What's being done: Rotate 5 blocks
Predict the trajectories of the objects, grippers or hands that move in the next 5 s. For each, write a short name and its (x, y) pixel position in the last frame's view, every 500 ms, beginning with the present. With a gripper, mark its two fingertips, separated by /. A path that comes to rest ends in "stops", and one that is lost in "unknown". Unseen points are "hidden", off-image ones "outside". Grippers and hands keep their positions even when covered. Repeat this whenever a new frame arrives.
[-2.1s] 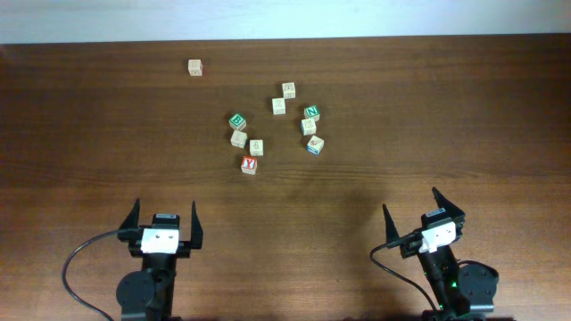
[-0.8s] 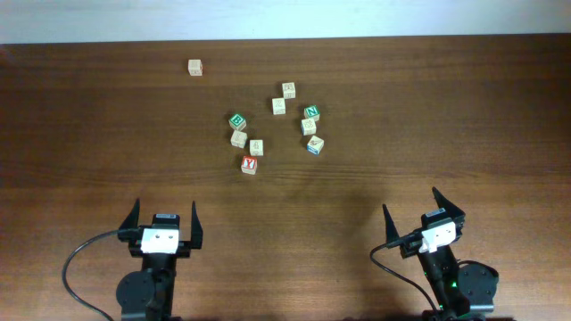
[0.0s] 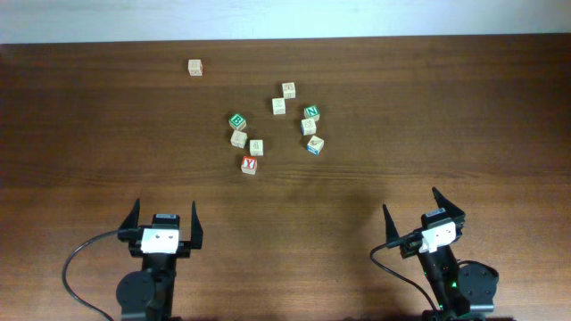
blue-sided wooden block: (315, 144) (315, 144) (315, 144) (315, 144) (315, 144) (314, 145) (318, 151) (329, 167) hidden hidden hidden
robot's left gripper: (141, 200)/(191, 203) (142, 198)/(193, 201) (137, 168)/(192, 175) (149, 97)/(200, 106) (168, 101)/(210, 105) (168, 100)/(211, 104) (168, 100)/(211, 104) (168, 100)/(211, 104) (168, 100)/(211, 104) (167, 101)/(210, 104) (100, 112)/(148, 98)
robot's right gripper: (386, 205)/(431, 189) (386, 204)/(432, 188) (388, 195)/(435, 174) (382, 137)/(423, 123) (330, 97)/(352, 103) (303, 131)/(323, 138) (312, 140)/(325, 144) (326, 166)/(335, 166) (324, 172)/(343, 171) (266, 135)/(285, 136) (241, 160)/(260, 161)

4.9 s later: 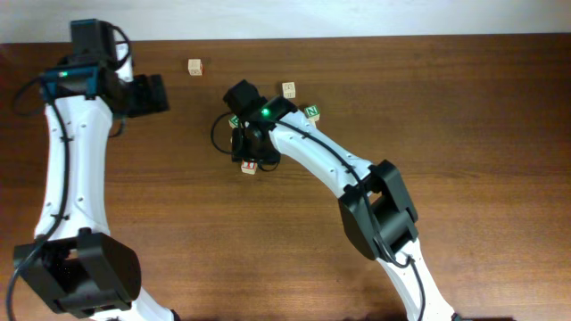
red Y block: (249, 165) (252, 167) (274, 178) (309, 180) (315, 182) stops
plain wooden block: hidden hidden (256, 147) (256, 147) (256, 147) (256, 147) (256, 147) (264, 154) (278, 166) (294, 182) (297, 185)
robot's left gripper: (115, 108)/(162, 98) (97, 113)/(144, 98) stops
robot's right gripper: (238, 157)/(257, 158) (247, 161)/(261, 162) (272, 173)/(281, 173) (304, 175)/(314, 174) (307, 176)/(323, 174) (277, 136)/(294, 134) (244, 144)/(264, 143) (255, 147)/(265, 147) (282, 173)/(289, 173) (288, 182)/(299, 181) (275, 168)/(296, 165)

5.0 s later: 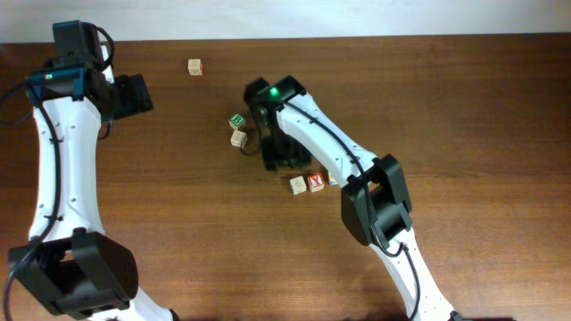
plain wooden block: (238, 139) (238, 139) (238, 139) (239, 139) (247, 148) (274, 180) (280, 190) (283, 193) (283, 193) hidden hidden
robot's right gripper: (275, 168)/(296, 165) (236, 121)/(258, 124) (230, 130)/(252, 133) (231, 132)/(244, 134) (244, 146)/(252, 146) (269, 181)/(279, 180) (271, 187)/(290, 184) (265, 139)/(282, 137) (309, 135)/(331, 130) (266, 192)/(280, 187) (267, 215)/(275, 212)

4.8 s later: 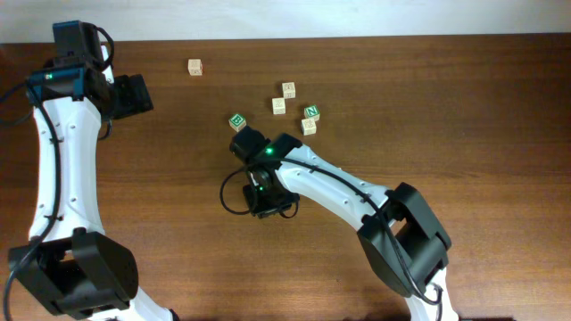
red Y block: hidden hidden (315, 182) (316, 182) (317, 183) (320, 183) (326, 184) stops
robot's right gripper: (261, 215)/(270, 212) (275, 204)/(283, 203) (276, 200)/(282, 199) (262, 197)/(270, 194) (273, 190)/(277, 189) (281, 186)/(284, 186) (290, 181)/(293, 181) (336, 144)/(337, 144) (338, 159)/(339, 159) (339, 164)/(339, 164) (340, 165)/(340, 165)

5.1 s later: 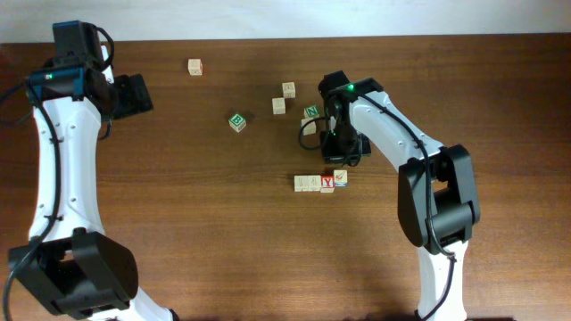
plain wooden block: (309, 127) (309, 127) (309, 127) (309, 127) (309, 127) (309, 127) (309, 129) (308, 133) (308, 138) (308, 137) (276, 162)
robot's right gripper: (339, 163)/(339, 163) (340, 167)/(340, 167) (335, 172)/(335, 172) (324, 127)/(336, 127) (298, 100)/(316, 99) (295, 111)/(312, 111) (298, 117)/(311, 117) (308, 127)/(318, 129) (299, 132)/(314, 136) (306, 136)/(311, 137) (274, 160)/(279, 160)

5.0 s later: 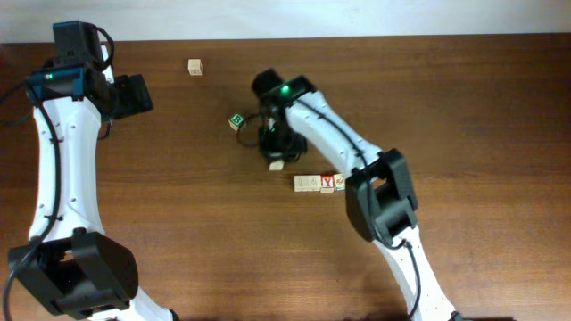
plain wooden block: (276, 162) (279, 173) (282, 184) (283, 186) (283, 186) (284, 187) stops
robot's right gripper: (274, 160)/(279, 160) (277, 182)/(284, 181) (275, 185)/(292, 183) (268, 176)/(276, 175) (267, 186)/(268, 186) (273, 189)/(273, 189) (276, 190)/(277, 190) (279, 187)/(279, 187) (278, 189)/(278, 189) (285, 199)/(285, 199) (284, 195)/(284, 195)

